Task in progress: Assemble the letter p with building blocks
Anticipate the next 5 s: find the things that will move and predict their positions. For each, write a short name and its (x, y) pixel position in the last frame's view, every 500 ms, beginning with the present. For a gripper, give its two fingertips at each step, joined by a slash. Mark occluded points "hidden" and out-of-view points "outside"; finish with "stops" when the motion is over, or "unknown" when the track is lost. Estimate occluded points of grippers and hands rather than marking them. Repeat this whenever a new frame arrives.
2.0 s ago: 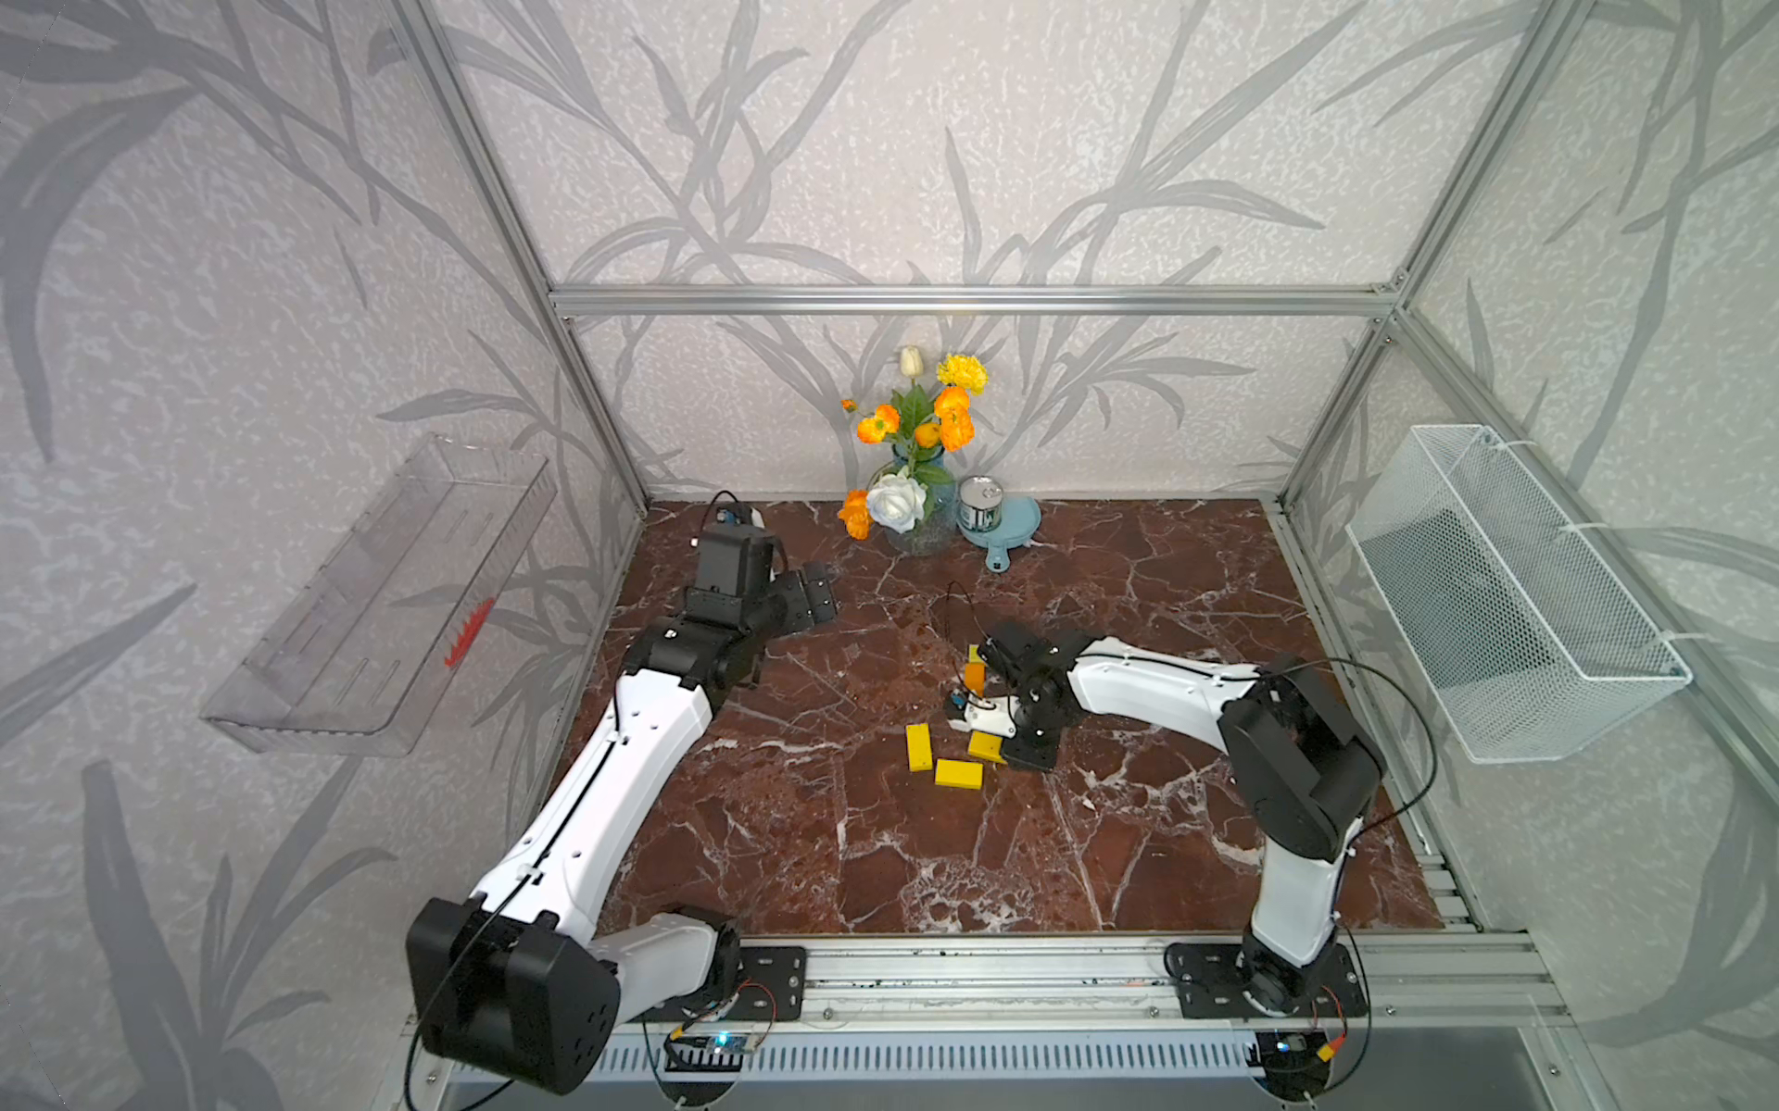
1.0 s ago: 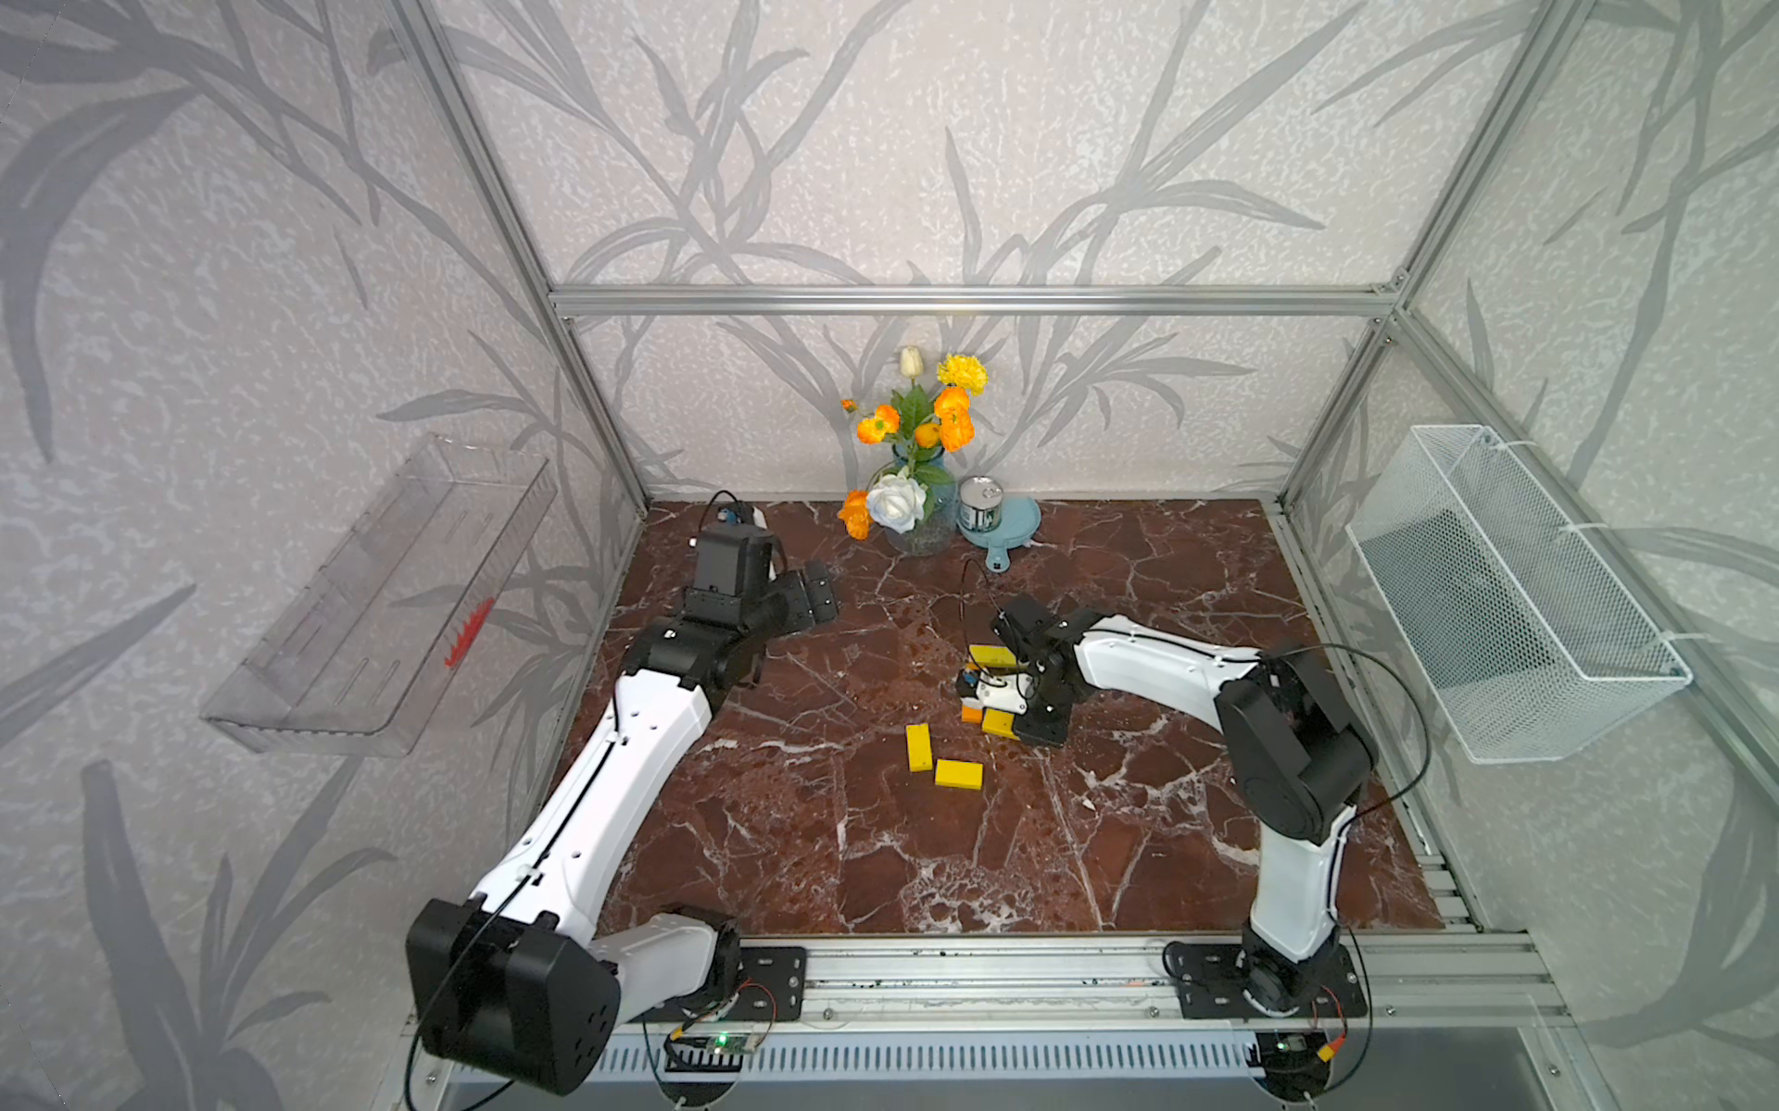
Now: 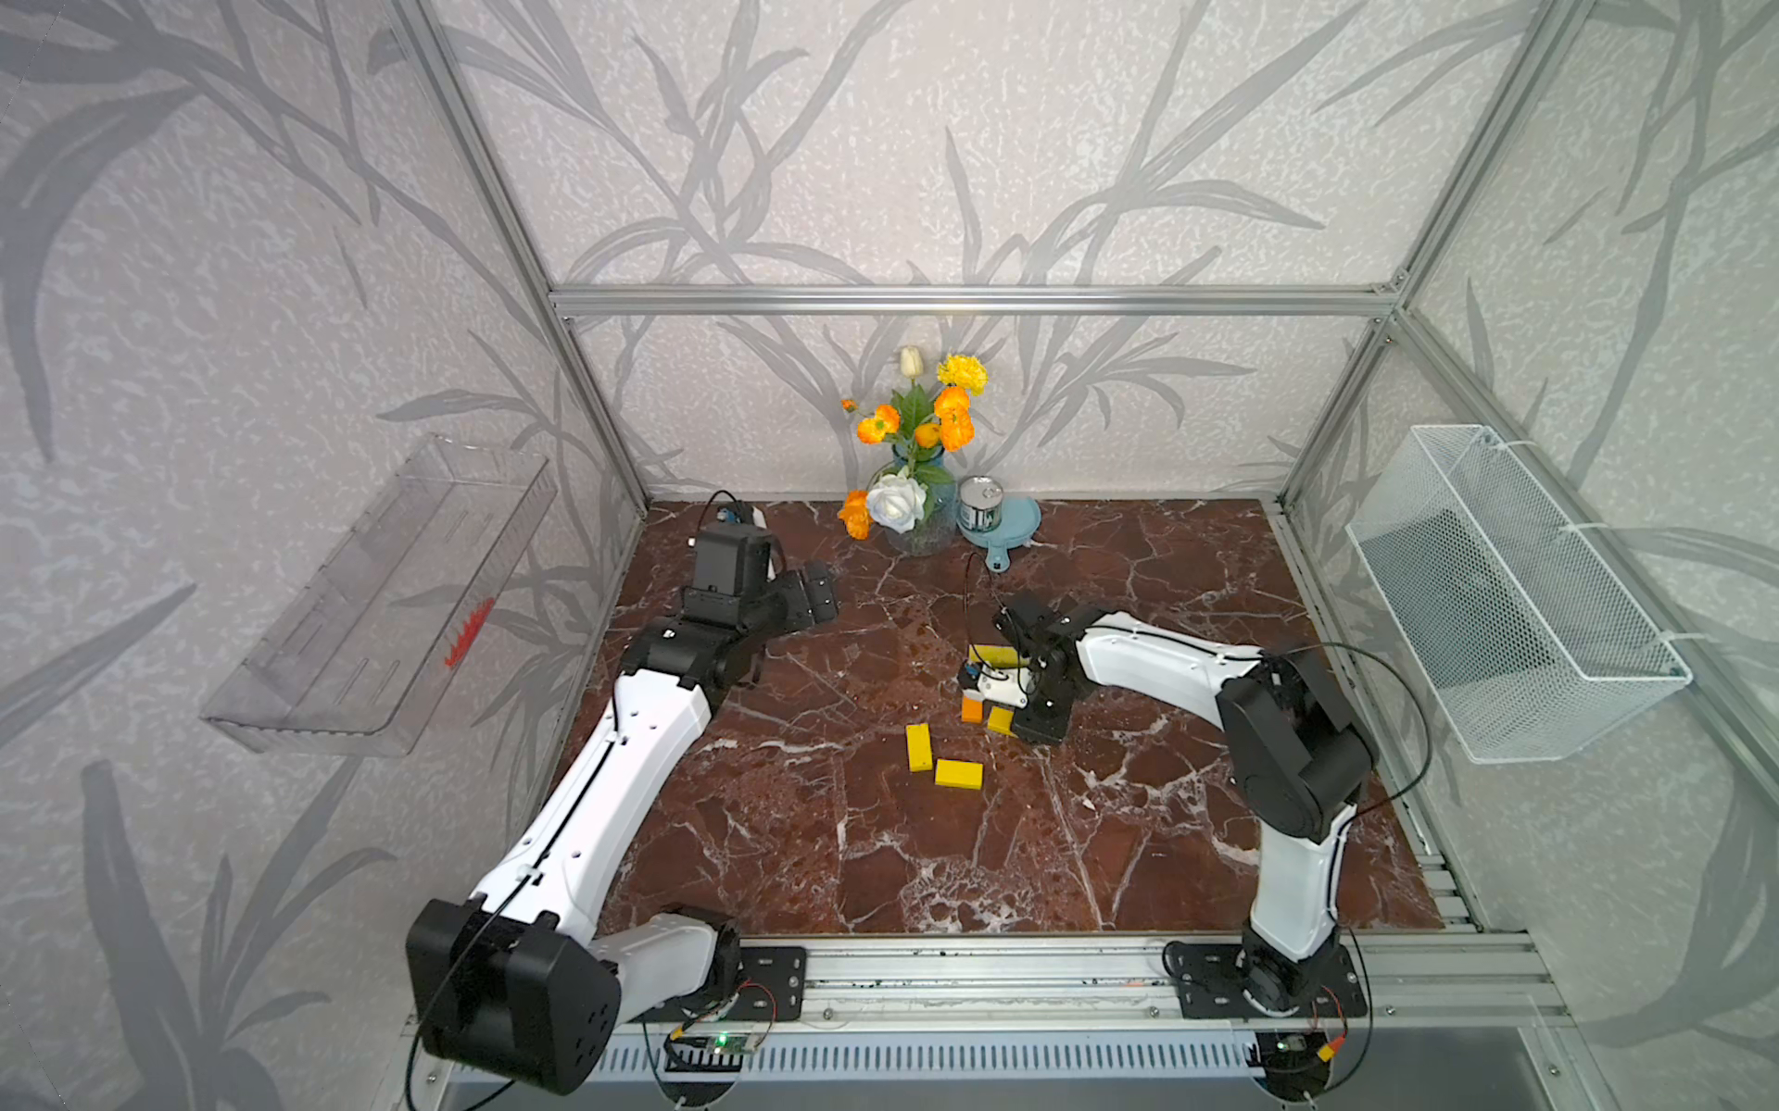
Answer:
robot's right gripper: (1027, 742)/(1036, 711) (1048, 727)/(1065, 699) (1060, 737)/(1081, 712) (1044, 759)/(1062, 734) (1042, 760)/(1057, 737) (1045, 750)/(1060, 728) (1040, 740)/(1056, 717) (1038, 733)/(1055, 710) (1037, 729)/(1054, 707) (1022, 727)/(1041, 697) (982, 803)/(990, 765)

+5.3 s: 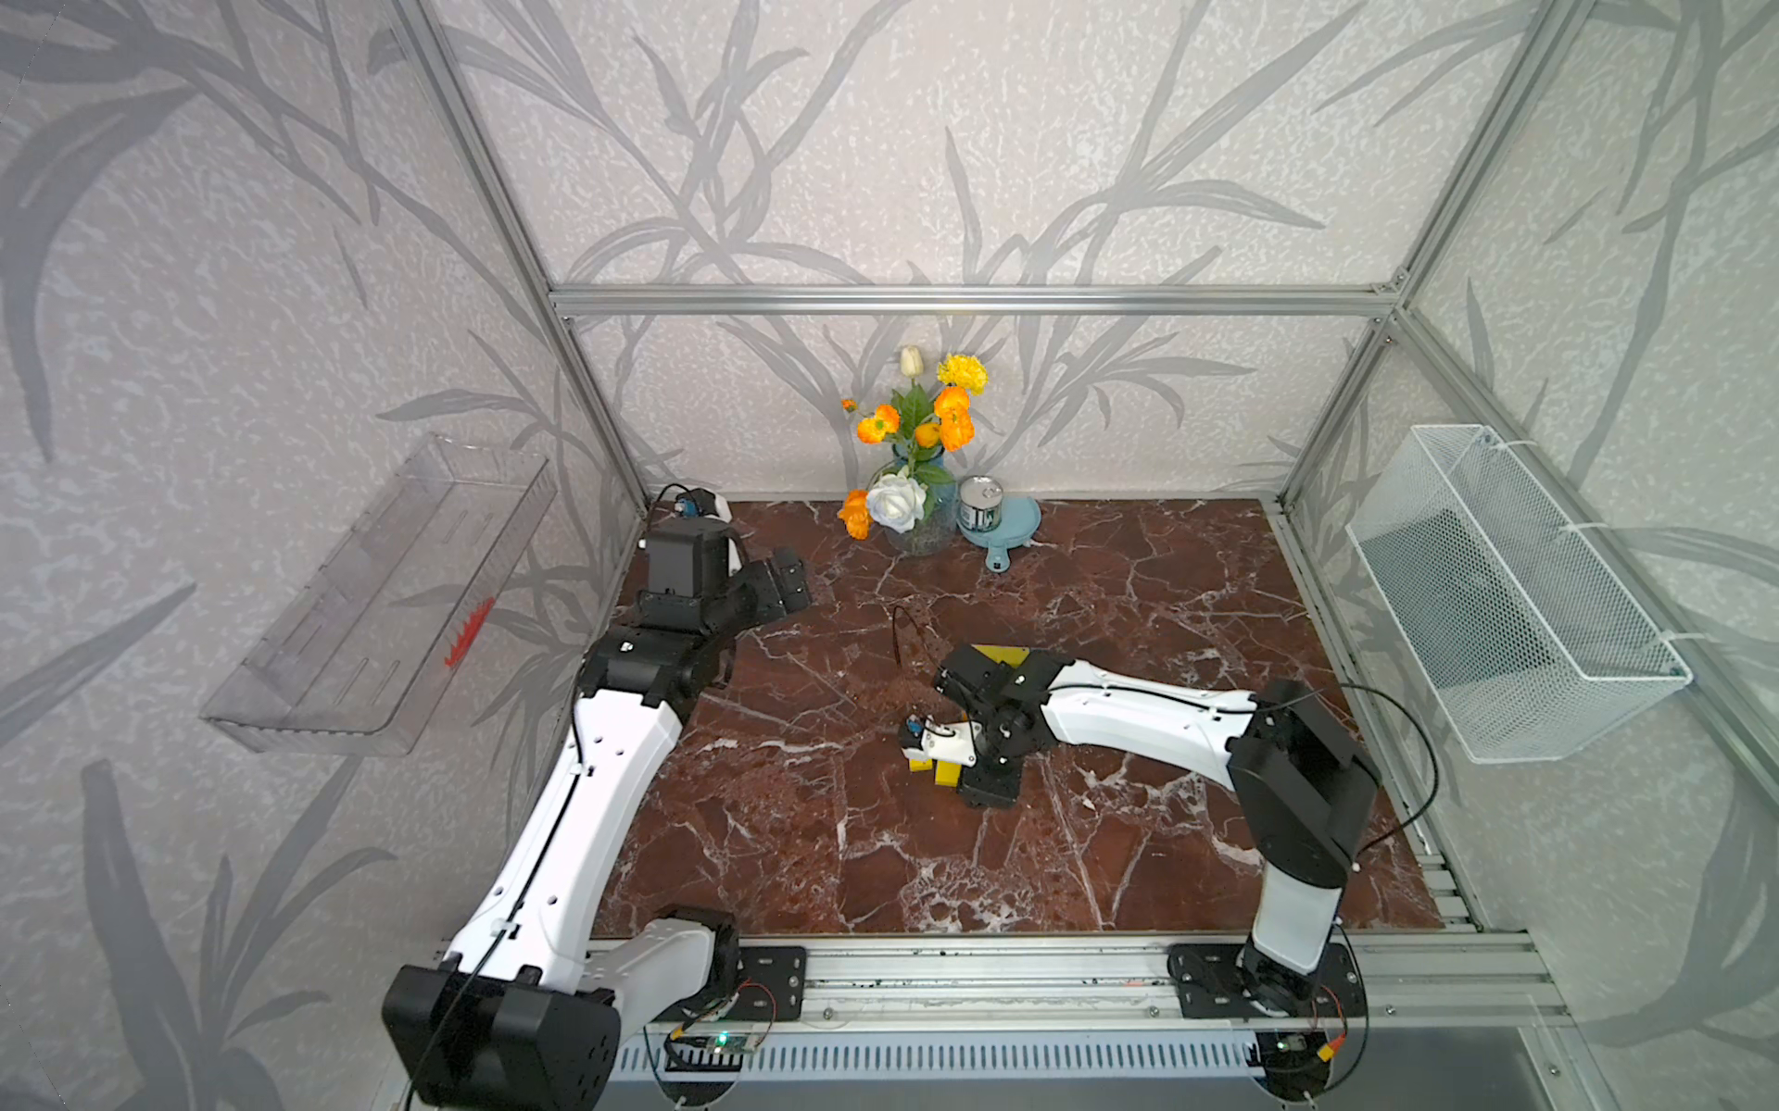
robot's right gripper: (971, 806)/(978, 768) (962, 803)/(969, 767) (962, 802)/(968, 765) (964, 786)/(969, 766) (956, 789)/(971, 773) (965, 774)/(985, 766) (970, 772)/(991, 770) stops

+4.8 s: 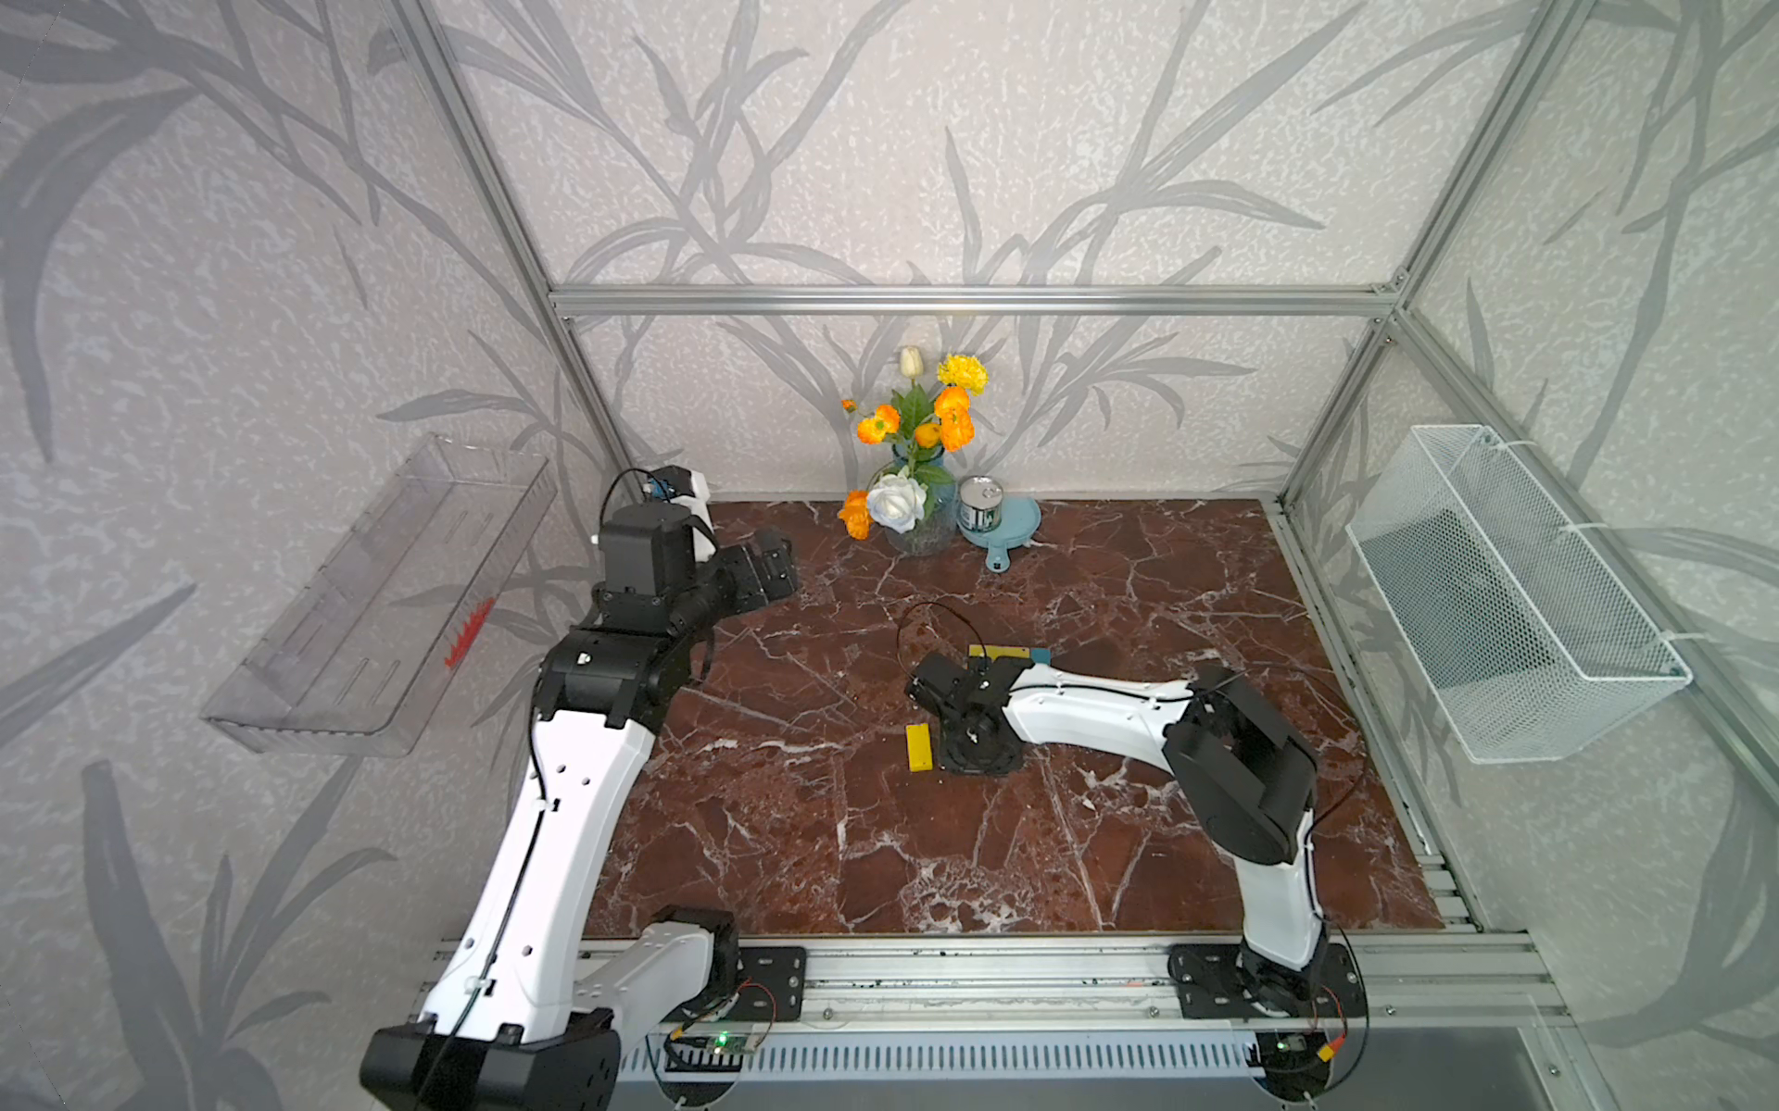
short yellow block: (920, 747) (920, 747) (920, 747) (920, 747) (920, 747) (920, 747) (920, 747) (920, 747) (918, 747) (931, 769) (955, 808)
robot's left gripper: (714, 561)/(790, 541) (715, 561)/(791, 541) (718, 567)/(794, 549) (837, 665)/(905, 666) (858, 728)/(921, 727) (870, 737)/(929, 730) (885, 740)/(938, 735) (893, 744)/(938, 741) (911, 742)/(929, 740) (923, 748)/(943, 749) (948, 799)/(967, 804)
robot's right gripper: (964, 760)/(986, 761) (955, 757)/(995, 759) (965, 734)/(1013, 732) (1088, 665)/(1137, 667) (1091, 686)/(1138, 686) stops

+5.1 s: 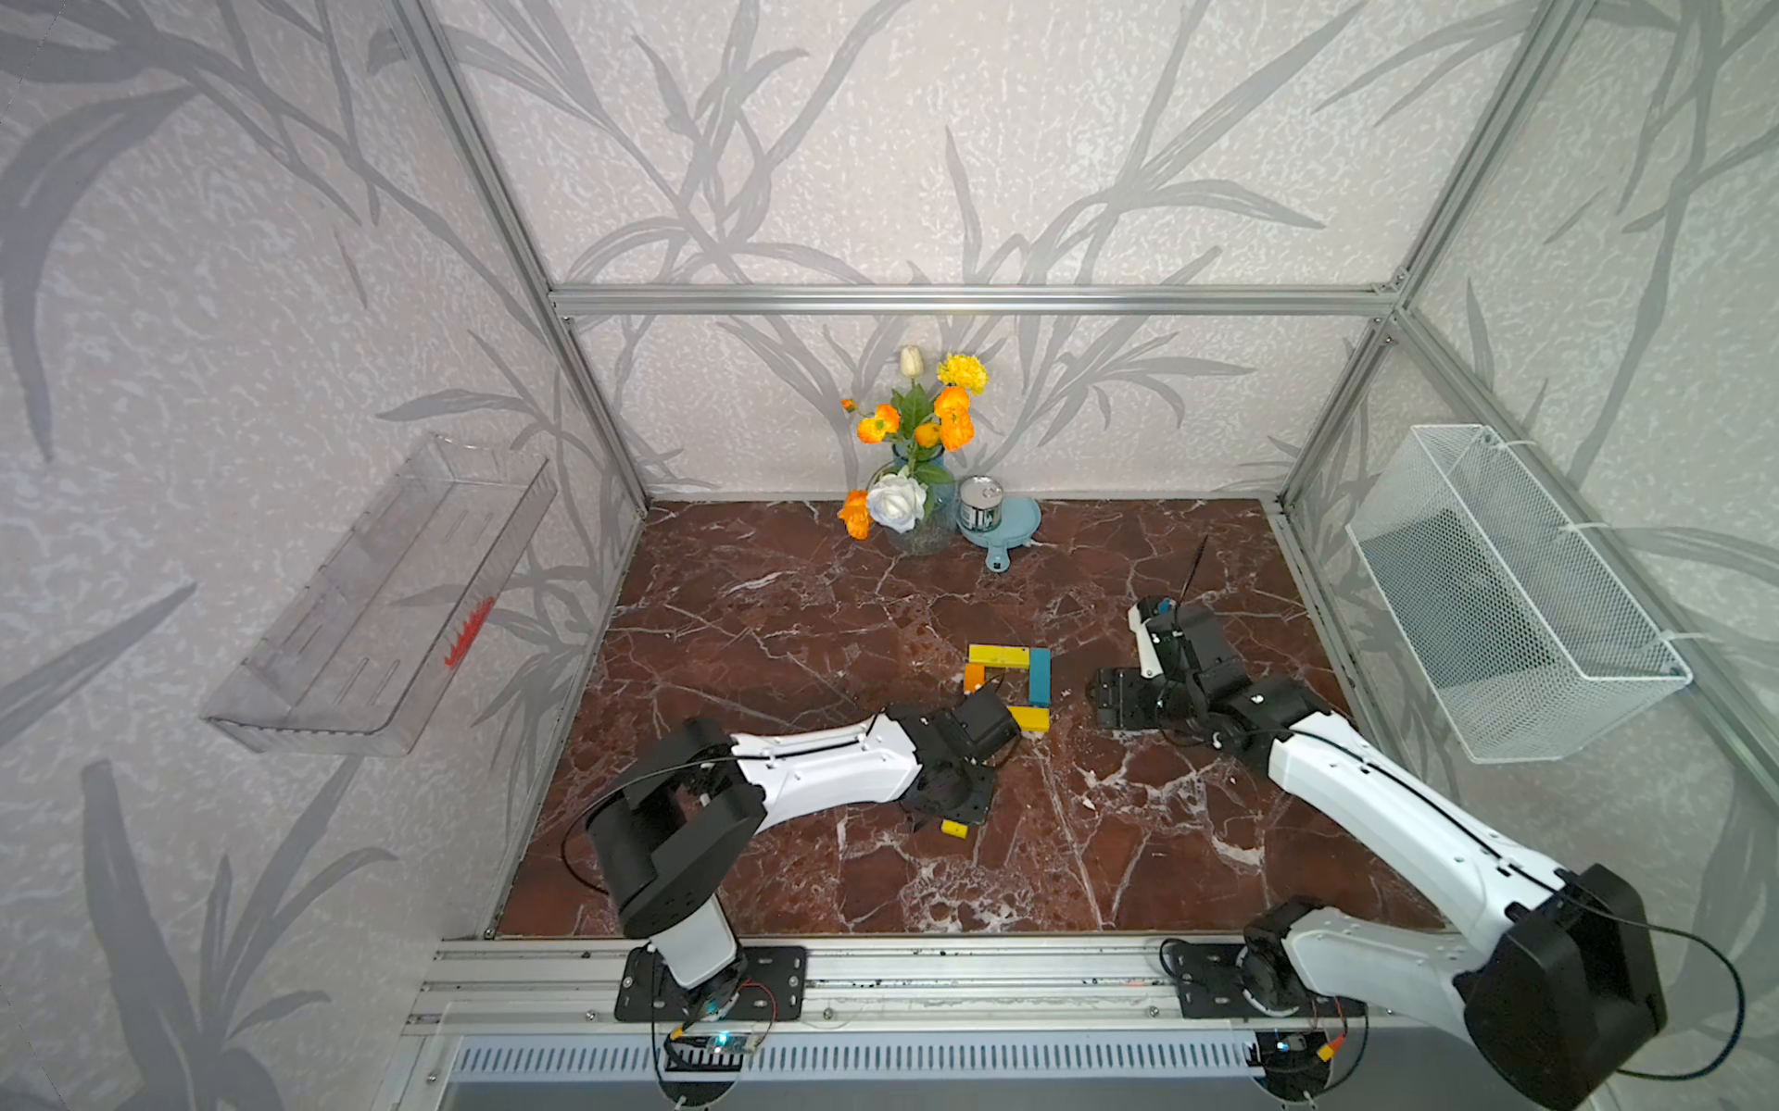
robot's left gripper: (953, 800)/(972, 805) (966, 798)/(985, 802) (968, 792)/(988, 795) (968, 786)/(987, 788) (964, 781)/(983, 782) (937, 772)/(1002, 774) (866, 648)/(947, 654) (700, 639)/(780, 625) (677, 659)/(750, 638) (683, 666)/(752, 649) (695, 655)/(763, 642)
robot's right gripper: (1089, 690)/(1149, 691) (1096, 693)/(1157, 694) (1098, 693)/(1159, 694) (1099, 695)/(1161, 697) (1099, 697)/(1160, 699) (1097, 698)/(1159, 699) (1099, 681)/(1166, 677) (1161, 649)/(1233, 651) (1158, 656)/(1229, 652) (1139, 665)/(1205, 656) (1135, 643)/(1200, 633)

